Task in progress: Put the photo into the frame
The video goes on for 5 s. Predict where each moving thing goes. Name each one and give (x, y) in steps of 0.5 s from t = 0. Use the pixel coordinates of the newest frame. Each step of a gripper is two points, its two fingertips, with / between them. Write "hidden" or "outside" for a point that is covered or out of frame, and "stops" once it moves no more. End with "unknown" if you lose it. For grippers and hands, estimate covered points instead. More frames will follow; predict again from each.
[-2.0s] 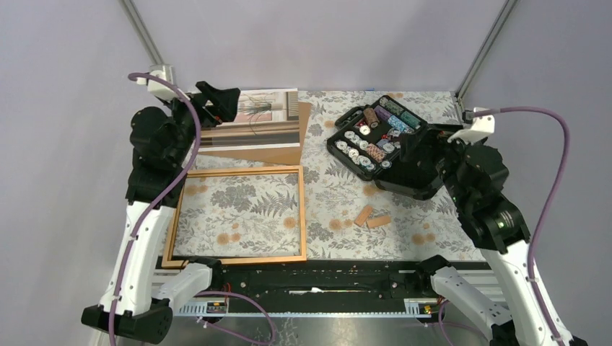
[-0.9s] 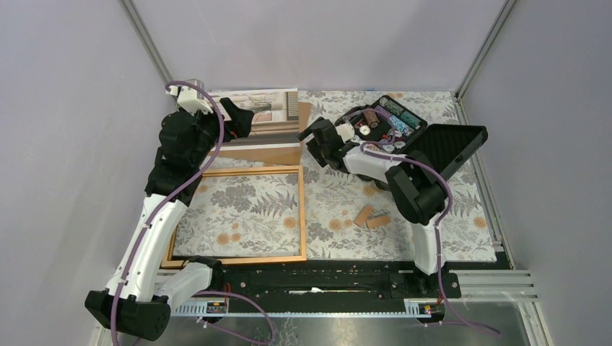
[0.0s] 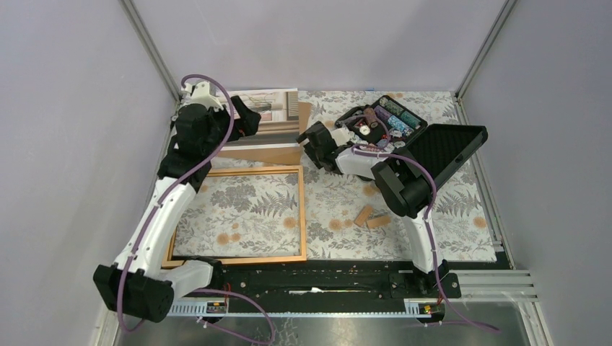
robot's left gripper: (233, 120)/(259, 115) (246, 135)/(264, 121) (249, 137)/(260, 119) (246, 141)/(258, 123) (246, 142)/(256, 124) (246, 142)/(256, 123) (243, 142)/(254, 123) (243, 142)/(253, 123) (252, 143)/(262, 124) stops
robot's right gripper: (299, 138)/(313, 155) (282, 120)/(305, 124) (302, 120)/(324, 120) (300, 118)/(322, 119) (300, 123)/(321, 124) (300, 117)/(316, 123) (302, 117)/(314, 124) (299, 111)/(308, 120) (305, 127)/(316, 138) (306, 134)/(321, 145) (301, 151)/(318, 162)

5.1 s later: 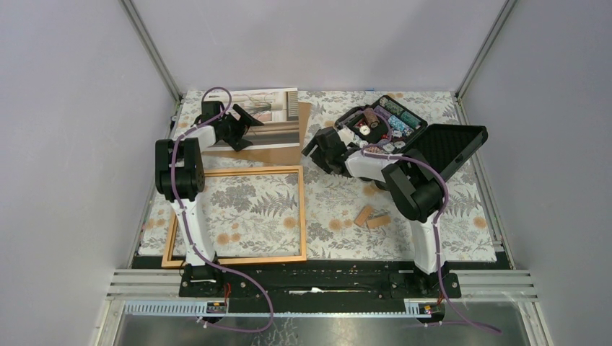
clear glass pane: (249, 129) (249, 129) (248, 128) (246, 131) (241, 164) (236, 195) (235, 212) stops
robot's left gripper: (252, 143)/(262, 124) (251, 143)/(260, 124) (252, 144)/(262, 125) (234, 93)/(257, 82) (248, 97)/(273, 89) (271, 104)/(298, 100) (272, 102)/(298, 99) (273, 103)/(299, 99) (274, 106)/(300, 103) stops
robot's right gripper: (304, 151)/(318, 163) (303, 148)/(311, 156) (304, 144)/(304, 144) (298, 123)/(298, 123) (281, 160)/(281, 160) (279, 197)/(279, 197) (273, 217)/(273, 217) (275, 217)/(288, 219) (270, 202)/(287, 204) (267, 186)/(286, 188) (266, 177)/(278, 181)

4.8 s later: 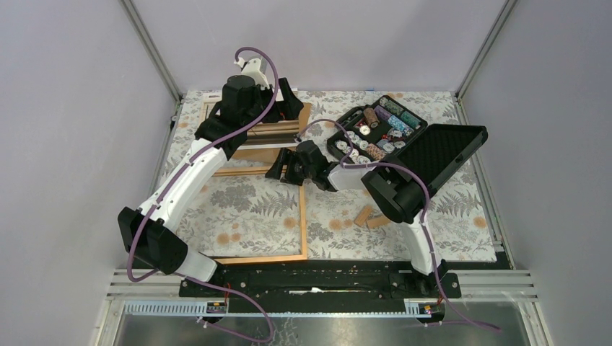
robot's right gripper: (267, 176)/(281, 180) (272, 182)/(274, 183) (278, 185)/(278, 185) (292, 197)/(292, 197) (292, 188)/(292, 188) (294, 190)/(294, 190) (287, 190)/(289, 191) (279, 189)/(283, 191) (276, 189)/(276, 189) (274, 186)/(274, 186) (274, 188)/(278, 194)

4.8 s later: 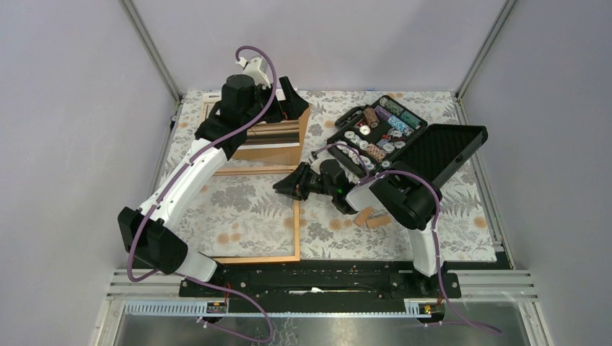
wooden picture frame: (233, 214) (233, 214) (237, 214) (242, 213) (242, 213) (243, 213) (246, 211) stops
clear glass pane: (233, 213) (233, 213) (237, 213) (242, 212) (242, 212) (243, 212) (245, 211) stops
robot's left gripper: (282, 106)/(306, 103) (282, 106)/(306, 103) (282, 106)/(306, 103) (257, 129)/(284, 125) (160, 186)/(177, 164) (170, 197)/(183, 174) (186, 188)/(194, 166) (189, 182)/(196, 161) stops
robot's right gripper: (274, 186)/(276, 190) (277, 191)/(285, 196) (286, 184)/(289, 187) (292, 183)/(296, 185) (284, 186)/(289, 189) (280, 185)/(288, 190) (283, 190)/(287, 193) (286, 187)/(286, 187) stops

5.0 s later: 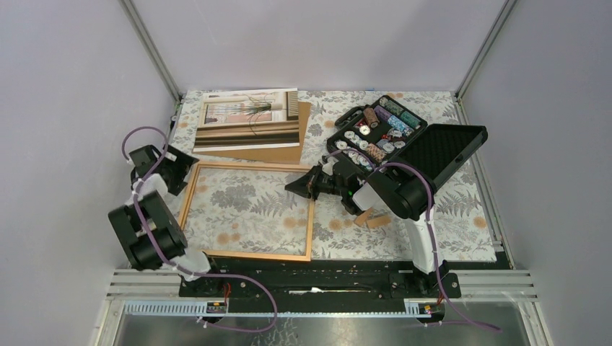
robot's left gripper: (187, 181)/(197, 159) (224, 134)/(246, 121) (261, 126)/(286, 123) (262, 129)/(287, 127) stops

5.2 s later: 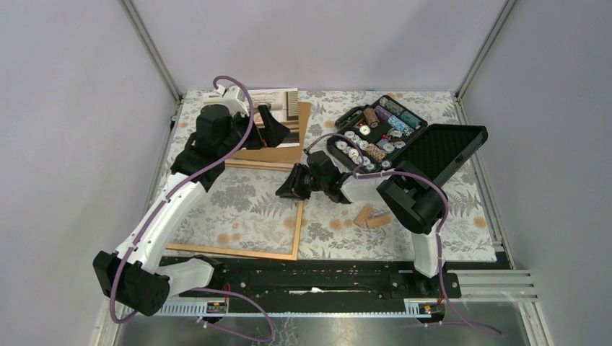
wooden picture frame: (238, 207) (238, 207) (237, 207) (234, 207) (238, 207) (246, 205) stops
clear glass pane: (238, 207) (237, 207) (235, 206) (234, 207) (238, 207) (246, 205) stops
robot's left gripper: (265, 131)/(288, 129) (264, 131)/(287, 129) (264, 131)/(287, 129) (249, 128)/(272, 123) (228, 139)/(253, 130) (185, 152)/(207, 136) (177, 173)/(195, 156) (185, 178)/(195, 168) (191, 175)/(196, 167) stops
robot's right gripper: (276, 193)/(280, 195) (276, 190)/(276, 190) (271, 186)/(271, 186) (274, 190)/(274, 190) (285, 192)/(285, 192) (303, 188)/(303, 188) (300, 187)/(304, 189) (297, 190)/(300, 192) (295, 192)/(295, 192) stops

